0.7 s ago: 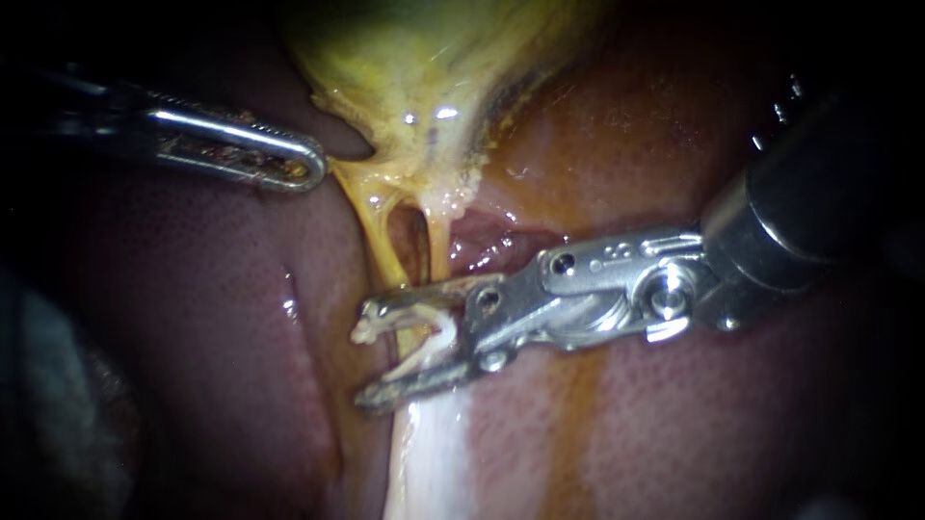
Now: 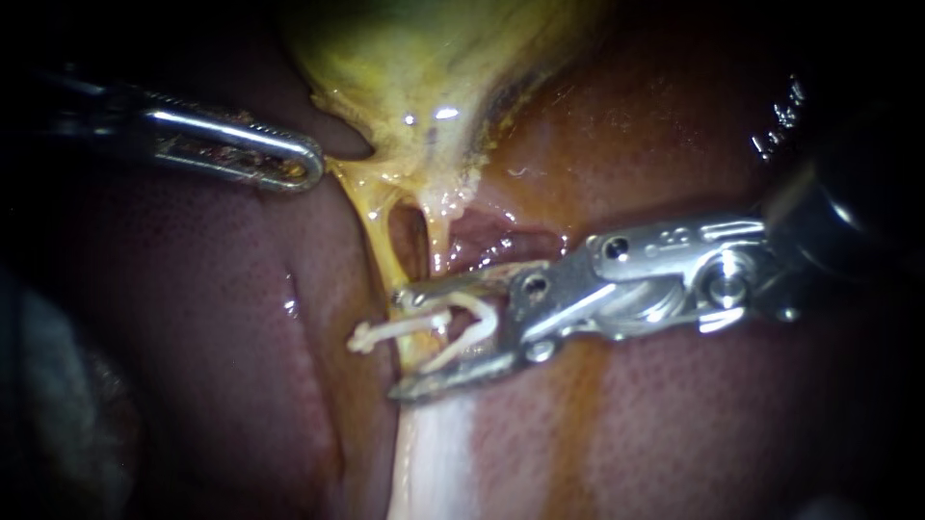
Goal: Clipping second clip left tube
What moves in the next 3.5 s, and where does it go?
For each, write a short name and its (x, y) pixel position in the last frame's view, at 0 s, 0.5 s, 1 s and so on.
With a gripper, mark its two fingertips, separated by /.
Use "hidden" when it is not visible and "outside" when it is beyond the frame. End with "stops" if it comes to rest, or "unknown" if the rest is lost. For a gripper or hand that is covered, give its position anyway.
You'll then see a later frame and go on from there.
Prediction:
white surgical clip: (449, 334) (455, 326) (461, 318) (439, 315) (408, 321) (384, 343) (377, 352) (369, 349)
white locked clip: (397, 331) (397, 334) (397, 338) (398, 337) (396, 339) (384, 354) (378, 362) (374, 369)
yellow tissue tube: (387, 264) (388, 268) (389, 272) (388, 272) (387, 272) (376, 277) (371, 281) (370, 284)
right gripper: (395, 299)/(390, 396) (405, 292)/(395, 386) (415, 285)/(399, 376) (395, 282)/(370, 370) (365, 289)/(340, 374) (333, 314)/(316, 400) (322, 328)/(305, 404) (310, 343)/(301, 369)

